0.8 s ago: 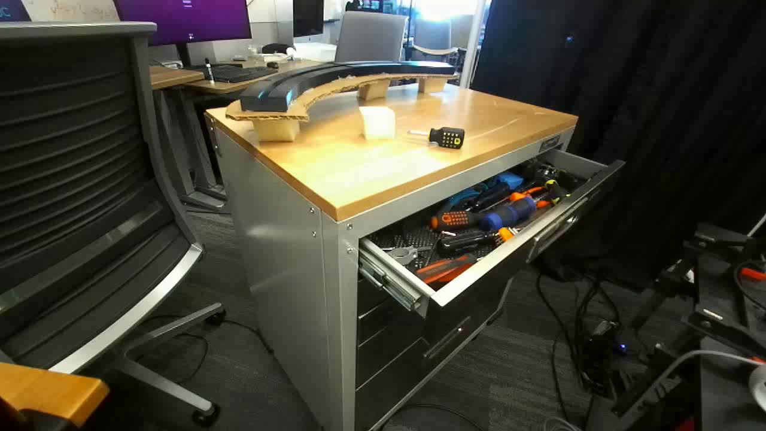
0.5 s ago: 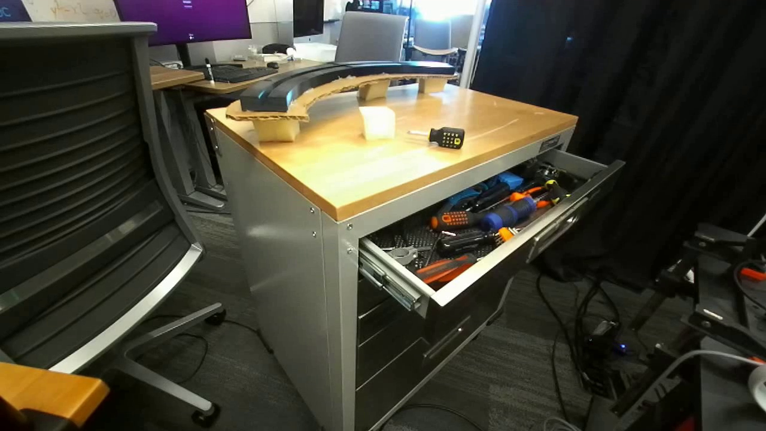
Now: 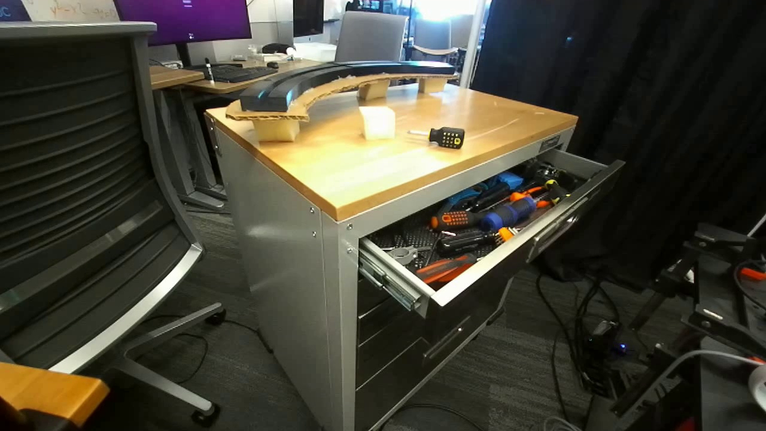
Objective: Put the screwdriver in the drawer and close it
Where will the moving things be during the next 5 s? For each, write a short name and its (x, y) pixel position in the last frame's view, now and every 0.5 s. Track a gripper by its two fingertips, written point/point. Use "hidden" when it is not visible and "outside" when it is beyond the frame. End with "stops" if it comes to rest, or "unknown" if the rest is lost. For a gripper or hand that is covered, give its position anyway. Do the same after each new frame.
stubby black and yellow screwdriver: (442, 136) (442, 136) (442, 136) (442, 136) (442, 136) (454, 140) (466, 144) (476, 159) (481, 219) (482, 242) (480, 241)
gripper: outside outside (566, 34)/(520, 32) (505, 114)/(462, 116) (470, 137)/(428, 140) (464, 133)/(426, 138) (458, 137)/(429, 140) (501, 155)/(470, 161) (512, 179)/(470, 185) (568, 191)/(515, 207) (627, 243)/(591, 260)

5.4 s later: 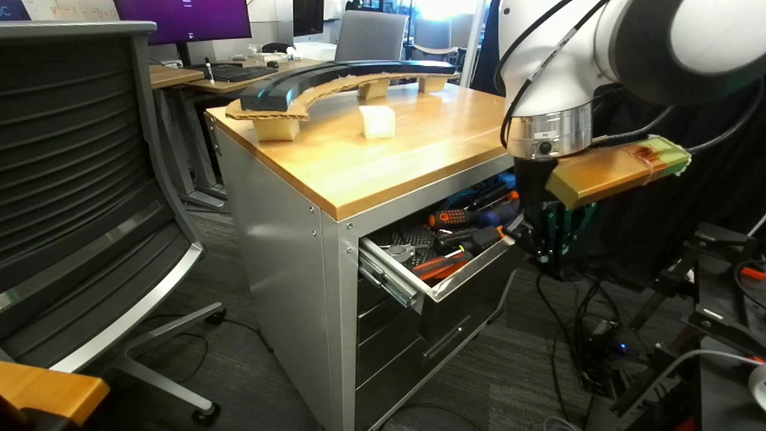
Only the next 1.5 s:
black metal tool drawer: (490, 229) (478, 228) (467, 228) (456, 227)
gripper: (555, 270)/(547, 273) (496, 249)/(496, 249) (459, 221)/(458, 221) (456, 217)/(452, 217)

